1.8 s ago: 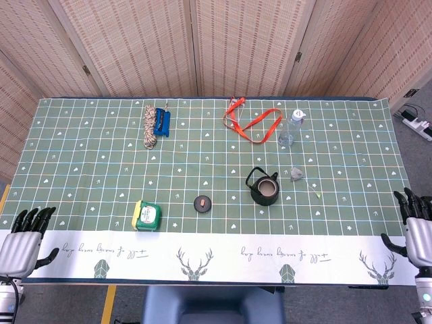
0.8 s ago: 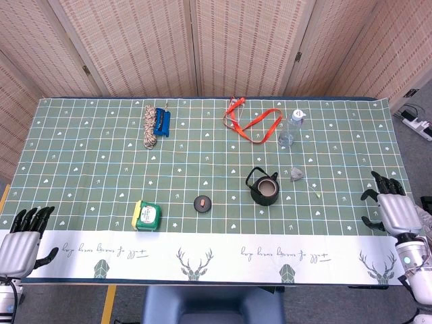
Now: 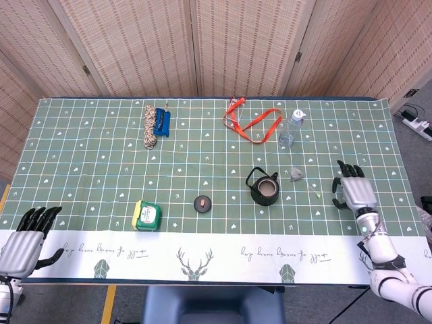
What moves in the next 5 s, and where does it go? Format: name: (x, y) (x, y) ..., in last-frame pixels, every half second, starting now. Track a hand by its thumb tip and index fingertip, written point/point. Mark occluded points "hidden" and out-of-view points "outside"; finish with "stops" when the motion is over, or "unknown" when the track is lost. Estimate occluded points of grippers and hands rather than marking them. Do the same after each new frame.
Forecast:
grey tea bag with string and tag: (296, 174) (296, 174) (296, 174) (296, 174) (296, 174) (296, 174) (296, 174) (296, 174) (296, 174) (296, 175) (290, 187)
right robot hand: (333, 200)/(333, 192) (328, 200)/(327, 192) (323, 201)/(322, 191) (318, 200)/(317, 190) (317, 199)/(317, 191) (319, 198)/(319, 193) (319, 197)/(319, 193) (317, 196)/(317, 192) (315, 194)/(315, 190) (309, 183)/(309, 179) (300, 166)/(299, 162)

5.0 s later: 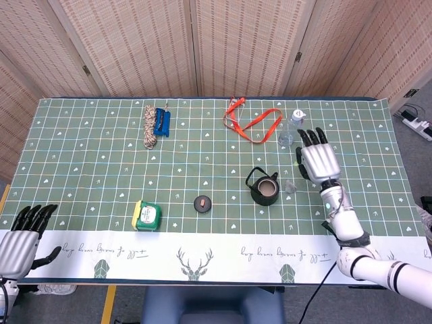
grey tea bag with string and tag: (290, 187) (275, 173) (265, 176) (259, 179) (267, 182) (267, 186) stops
left robot hand: (60, 247)/(57, 205) (57, 246)/(53, 204) (56, 245)/(51, 203) (55, 245)/(50, 203) (55, 245)/(51, 203) (55, 245)/(51, 203) (56, 245)/(51, 203) (56, 245)/(51, 203) (56, 244)/(52, 203) (55, 244)/(50, 202) (53, 244)/(48, 202)
right robot hand: (300, 166)/(299, 162) (283, 152)/(282, 148) (277, 154)/(276, 150) (273, 157)/(272, 152) (276, 163)/(275, 158) (274, 174)/(272, 169) (277, 188)/(275, 182) (292, 203)/(286, 190) (299, 210)/(288, 186) (285, 203)/(275, 179) (280, 200)/(271, 180)

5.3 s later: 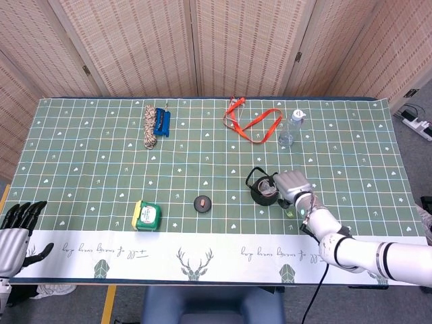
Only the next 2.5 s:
robot's right hand: (285, 201) (285, 203) (285, 206) (285, 206) (287, 211) (290, 204)

